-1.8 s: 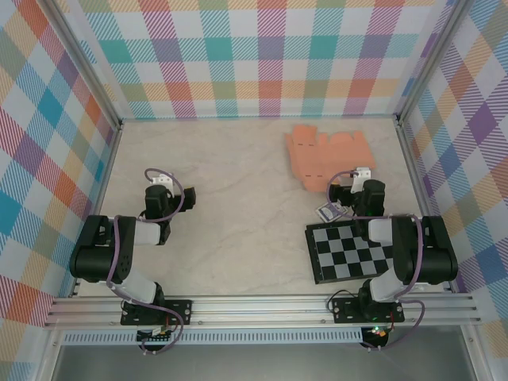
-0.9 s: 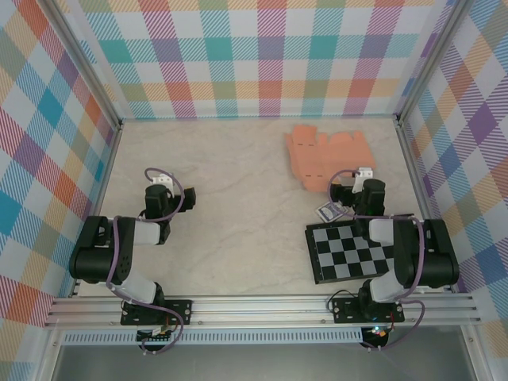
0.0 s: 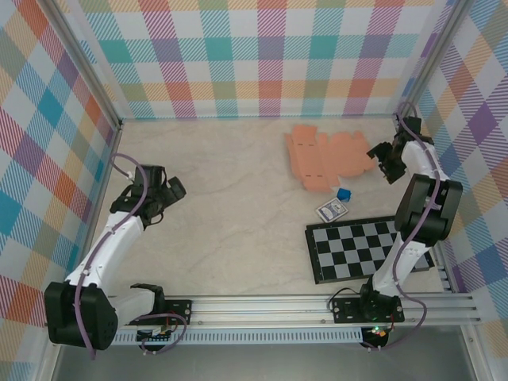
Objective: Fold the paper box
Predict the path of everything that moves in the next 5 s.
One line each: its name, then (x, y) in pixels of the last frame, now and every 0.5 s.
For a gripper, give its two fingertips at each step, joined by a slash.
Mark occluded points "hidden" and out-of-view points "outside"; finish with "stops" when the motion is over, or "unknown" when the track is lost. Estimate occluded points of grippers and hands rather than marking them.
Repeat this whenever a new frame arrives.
salmon pink paper box: (325, 157) (325, 157) (318, 153) (257, 183) (230, 203) (225, 217) (221, 232) (215, 234) (232, 216) (250, 210) (252, 210)
robot's left gripper: (150, 203)/(176, 188) (146, 208)/(172, 193) (147, 211)/(173, 195) (171, 213)/(190, 195) (166, 221)/(184, 201) (164, 230)/(183, 210) (162, 234)/(181, 214) (166, 233)/(185, 214) (144, 213)/(164, 192) (166, 227)/(180, 205) (182, 224)/(194, 210)
robot's right gripper: (371, 159)/(384, 175) (369, 168)/(371, 174) (358, 173)/(358, 173) (297, 178)/(297, 178) (262, 214)/(274, 235) (263, 194)/(283, 194) (251, 197)/(266, 197) (250, 208)/(255, 209) (278, 211)/(278, 211) (264, 231)/(279, 253) (266, 215)/(292, 228)

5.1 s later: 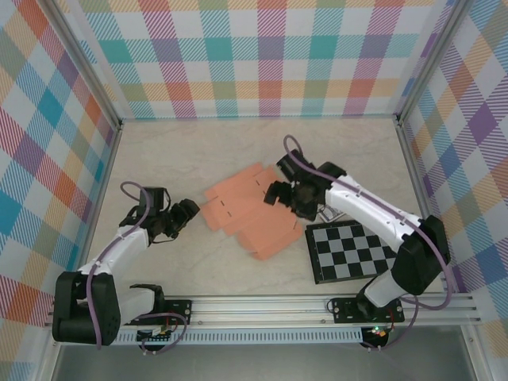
salmon pink paper box: (252, 210) (252, 210) (250, 212) (248, 211) (249, 207) (253, 200) (262, 187) (265, 175) (260, 170) (256, 171) (258, 179)
robot's left gripper: (186, 223)/(197, 211) (193, 217)/(207, 206) (192, 216)/(207, 206) (196, 211)/(211, 202) (199, 206)/(212, 199) (204, 201)/(215, 196) (204, 189)/(219, 183) (206, 184)/(220, 177) (209, 170)/(220, 164) (216, 163)/(221, 159) (220, 160)/(220, 160)
robot's right gripper: (271, 202)/(298, 213) (274, 180)/(294, 180) (271, 180)/(277, 179) (283, 191)/(284, 191) (289, 191)/(289, 191) (293, 187)/(293, 187) (301, 177)/(301, 177) (307, 164)/(307, 164) (307, 156)/(307, 156) stops

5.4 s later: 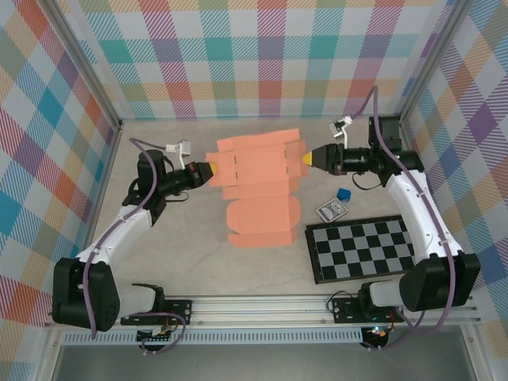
salmon pink paper box: (260, 185) (257, 195) (256, 203) (257, 204) (258, 205) (259, 208) (260, 212) (262, 211) (265, 208) stops
robot's left gripper: (216, 167)/(216, 167) (208, 177)/(208, 177) (210, 188)/(210, 188) (213, 187)/(213, 187) (213, 187)/(213, 187) (216, 191)/(216, 191) (218, 193)/(218, 193) (221, 193)/(221, 193) (225, 187)/(225, 187) stops
robot's right gripper: (304, 160)/(307, 162) (291, 177)/(301, 179) (230, 210)/(250, 204) (220, 214)/(243, 204) (226, 205)/(245, 198) (237, 202)/(251, 199) (240, 205)/(253, 203) (243, 208)/(255, 205) (233, 175)/(252, 179) (234, 160)/(254, 170) (241, 166)/(253, 172)

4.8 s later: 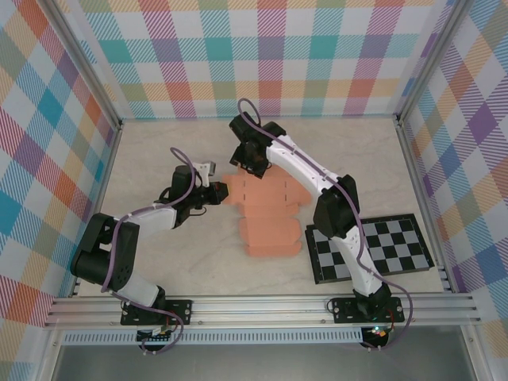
salmon pink paper box: (268, 208) (266, 206) (266, 206) (265, 204) (264, 201) (265, 199) (265, 197) (264, 203) (266, 205) stops
robot's right gripper: (238, 165)/(253, 172) (246, 173)/(257, 177) (247, 170)/(260, 174) (243, 194)/(260, 194) (233, 208)/(252, 202) (238, 204)/(255, 200) (249, 199)/(264, 198) (257, 205)/(268, 203) (261, 205)/(273, 204) (268, 158)/(283, 174) (264, 163)/(270, 181)

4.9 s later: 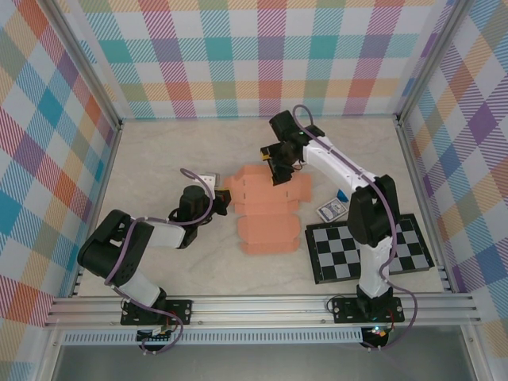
salmon pink paper box: (268, 207) (268, 206) (266, 204) (272, 201) (275, 190) (276, 186) (278, 185) (280, 183) (278, 184) (278, 186) (283, 186)
robot's left gripper: (229, 190)/(229, 190) (230, 190)/(230, 190) (226, 190)/(226, 190) (222, 191)/(233, 191) (208, 179)/(231, 179) (200, 187)/(225, 195) (226, 188)/(244, 209) (244, 187)/(258, 208) (236, 189)/(250, 214) (235, 195)/(245, 219) (249, 189)/(259, 208)
robot's right gripper: (264, 161)/(271, 179) (259, 159)/(262, 171) (255, 168)/(256, 170) (258, 172)/(258, 172) (257, 162)/(257, 162) (262, 163)/(262, 163) (263, 168)/(263, 168) (263, 172)/(263, 172) (262, 177)/(262, 177) (261, 180)/(261, 180) (260, 181)/(260, 181)

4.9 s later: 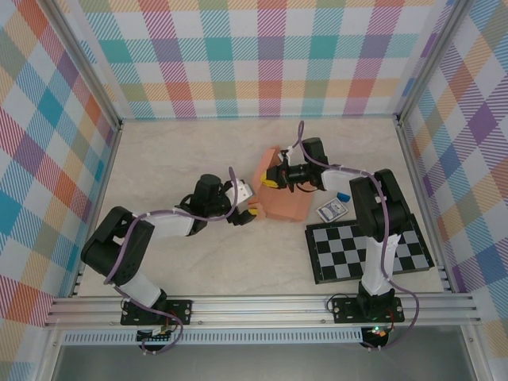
salmon pink paper box: (283, 186) (284, 187) (288, 193) (287, 196) (284, 199) (280, 203) (278, 204) (271, 200) (270, 202) (271, 207) (271, 211)
robot's left gripper: (246, 189)/(256, 210) (250, 187)/(262, 202) (253, 186)/(267, 199) (249, 192)/(265, 202) (246, 192)/(260, 197) (242, 191)/(258, 194) (242, 189)/(255, 191) (239, 188)/(248, 188) (241, 187)/(256, 190) (241, 179)/(260, 183) (238, 193)/(257, 201)
robot's right gripper: (260, 181)/(260, 181) (260, 181)/(260, 181) (263, 185)/(263, 186) (266, 186)/(266, 186) (264, 187)/(264, 187) (264, 189)/(264, 189) (263, 188)/(263, 188) (267, 198)/(271, 202) (282, 177)/(288, 183) (275, 175)/(283, 181) (275, 176)/(284, 183)

